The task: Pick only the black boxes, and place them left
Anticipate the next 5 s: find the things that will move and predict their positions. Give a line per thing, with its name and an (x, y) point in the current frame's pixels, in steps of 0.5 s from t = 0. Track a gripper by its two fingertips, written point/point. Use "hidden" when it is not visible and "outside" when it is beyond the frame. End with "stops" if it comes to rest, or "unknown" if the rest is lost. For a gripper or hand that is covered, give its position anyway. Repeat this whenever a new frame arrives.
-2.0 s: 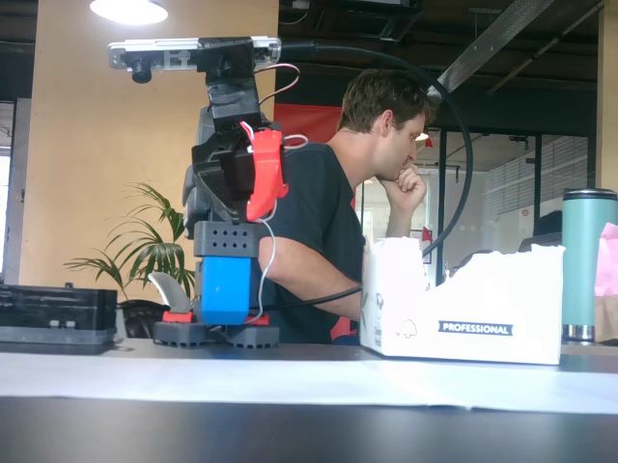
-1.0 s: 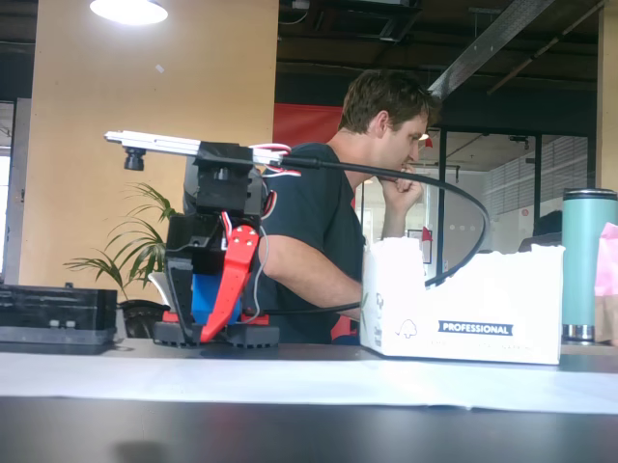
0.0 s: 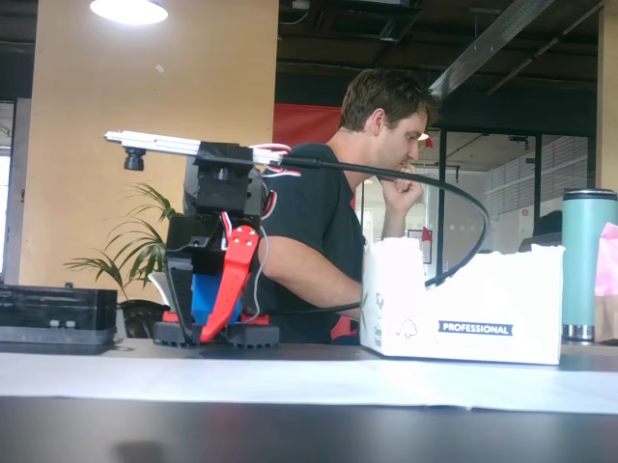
black and white box: hidden hidden hidden hidden hidden hidden (3, 311) (17, 312) (45, 314) (84, 297) (129, 255)
gripper: (197, 357)/(197, 357) (197, 357)/(197, 357) (197, 357)/(197, 357) (197, 333)/(275, 338) (190, 250)/(311, 261) (143, 160)/(282, 173) (56, 123)/(191, 148) outside/(144, 165) outside/(136, 256) (35, 317)/(199, 336) (70, 375)/(120, 379)

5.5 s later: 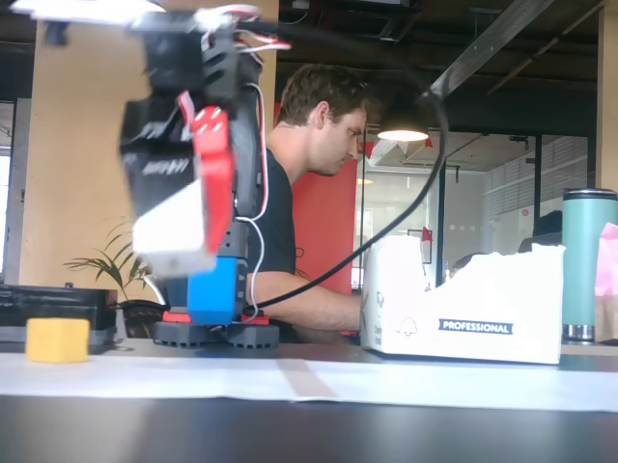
black and white box: (174, 212) (274, 203) (373, 194) (473, 185) (482, 245) (491, 304) (492, 316) stops
black and white box: hidden hidden hidden (14, 313) (57, 314) (100, 316) (136, 319) (172, 320) (212, 321) (257, 321) (280, 322)
black and white box: hidden hidden hidden hidden hidden (0, 307) (7, 308) (19, 309) (43, 310) (78, 312) (106, 312)
yellow cube: (57, 340) (100, 342) (143, 343) (185, 344) (220, 346) (254, 347) (288, 348) (316, 349) (347, 350) (383, 352) (410, 353)
green block: hidden hidden hidden hidden hidden hidden hidden hidden hidden (36, 358) (74, 359)
gripper: (157, 274)/(204, 276) (304, 191)/(344, 185) (403, 176)/(435, 164) (455, 222)/(487, 218) (453, 246)/(531, 246) (441, 196)/(517, 188) (317, 141)/(432, 150) (244, 120)/(378, 143) (192, 151)/(349, 193) (156, 235)/(331, 279) (243, 370)/(377, 383)

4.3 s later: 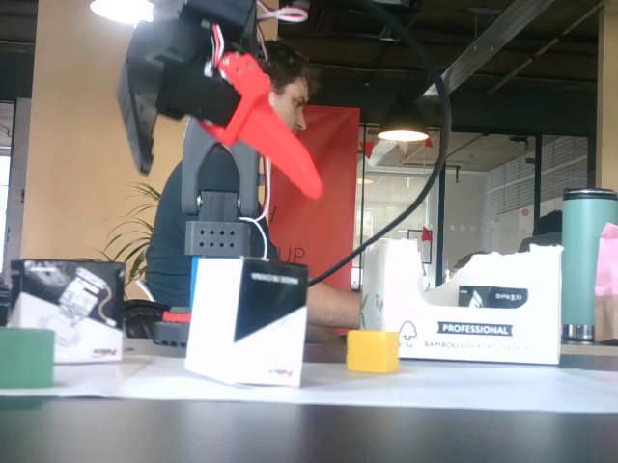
black and white box: (247, 321) (271, 322) (302, 300) (365, 191) (413, 155) (427, 167) (419, 255) (442, 313) stops
black and white box: (67, 312) (95, 312) (121, 313) (141, 314) (182, 316) (222, 317) (257, 319) (291, 321) (324, 322) (356, 324) (387, 324)
yellow cube: (373, 351) (400, 352) (425, 353) (443, 355) (480, 356) (517, 358) (552, 359) (581, 360) (610, 362) (616, 362) hidden
green block: (21, 358) (59, 359) (94, 360) (120, 362) (175, 363) (229, 364) (276, 366) (319, 367) (363, 368) (405, 370) (446, 371)
orange cube: hidden hidden hidden hidden hidden hidden (9, 347) (35, 348) (72, 349) (111, 351) (149, 351)
gripper: (161, 192)/(330, 238) (199, 324)/(371, 359) (269, 386)/(321, 388) (348, 234)/(393, 233) (427, 120)/(463, 109) (437, 187)/(460, 179) (403, 255)/(439, 252) (439, 235)/(503, 230) (405, 194)/(523, 180) (313, 207)/(437, 186) (340, 300)/(460, 310)

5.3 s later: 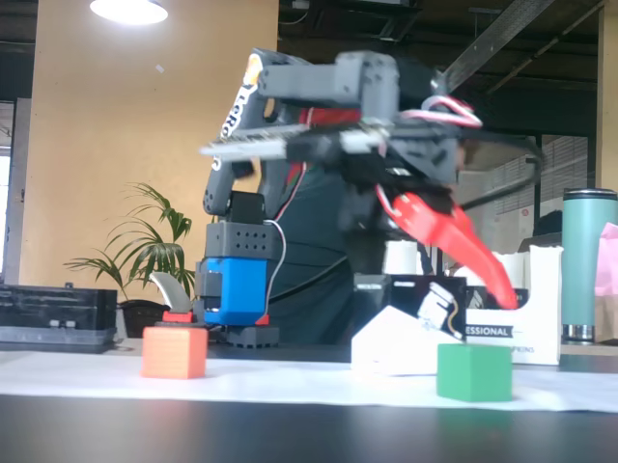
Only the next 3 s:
black and white box: (408, 325) (429, 294) (467, 171) (480, 176) (486, 213) (492, 242) (497, 265)
green block: (474, 372) (522, 374) (567, 376) (598, 376) (614, 376) hidden hidden
orange cube: (175, 352) (217, 354) (261, 355) (300, 357) (335, 358) (364, 359) (387, 360)
gripper: (378, 342)/(508, 368) (421, 367)/(462, 376) (459, 217)/(502, 210) (457, 211)/(490, 205) (467, 269)/(501, 267) (463, 284)/(535, 285) (476, 213)/(534, 200)

